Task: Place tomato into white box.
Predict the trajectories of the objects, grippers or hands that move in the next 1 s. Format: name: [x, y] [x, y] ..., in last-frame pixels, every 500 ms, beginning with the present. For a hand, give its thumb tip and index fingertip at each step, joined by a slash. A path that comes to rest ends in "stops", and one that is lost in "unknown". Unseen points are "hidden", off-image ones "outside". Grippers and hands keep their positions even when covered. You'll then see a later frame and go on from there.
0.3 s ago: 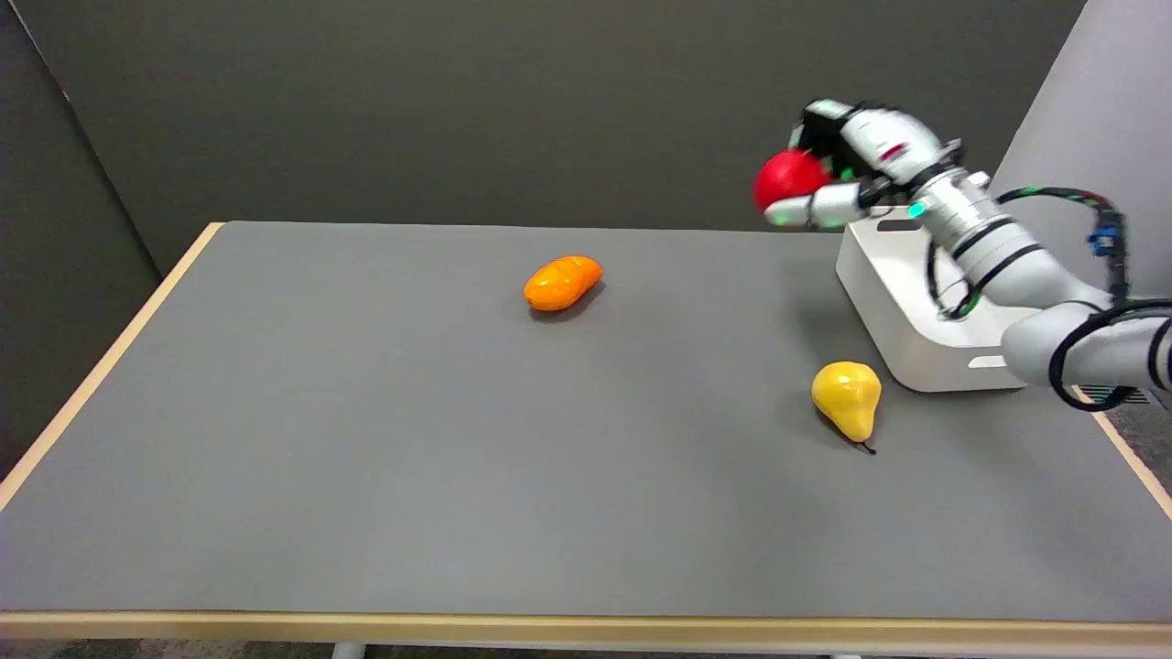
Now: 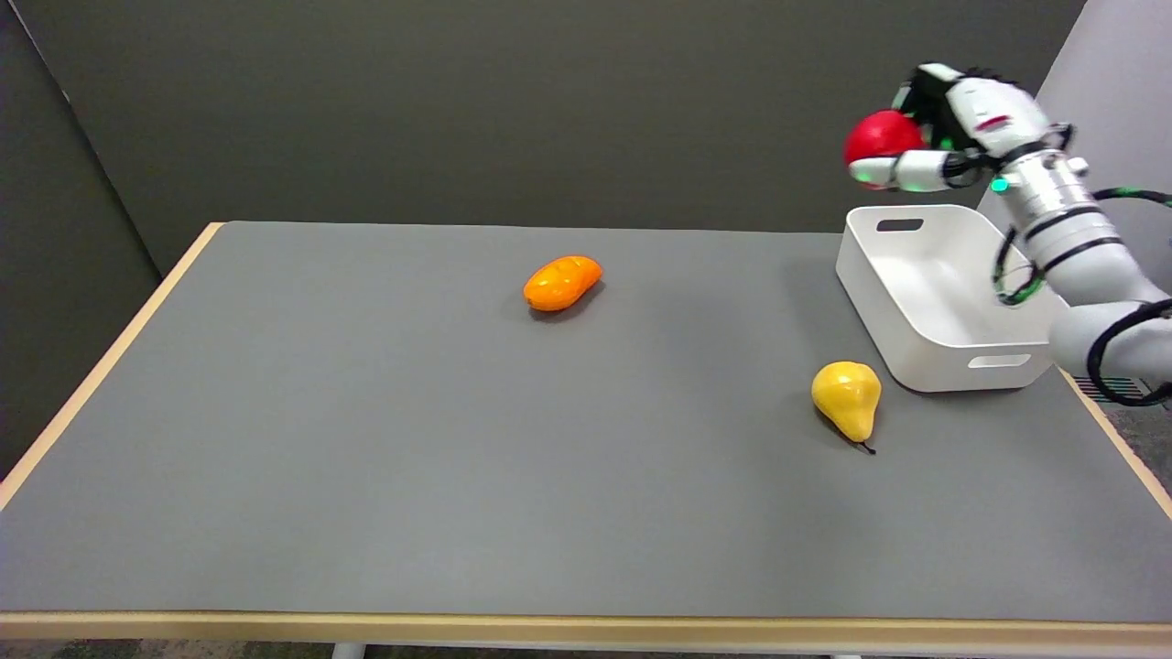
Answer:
red tomato: [885, 148] [971, 189] [965, 227]
white robot hand: [855, 170]/[886, 119] [936, 203]/[976, 163] [936, 240]/[960, 200]

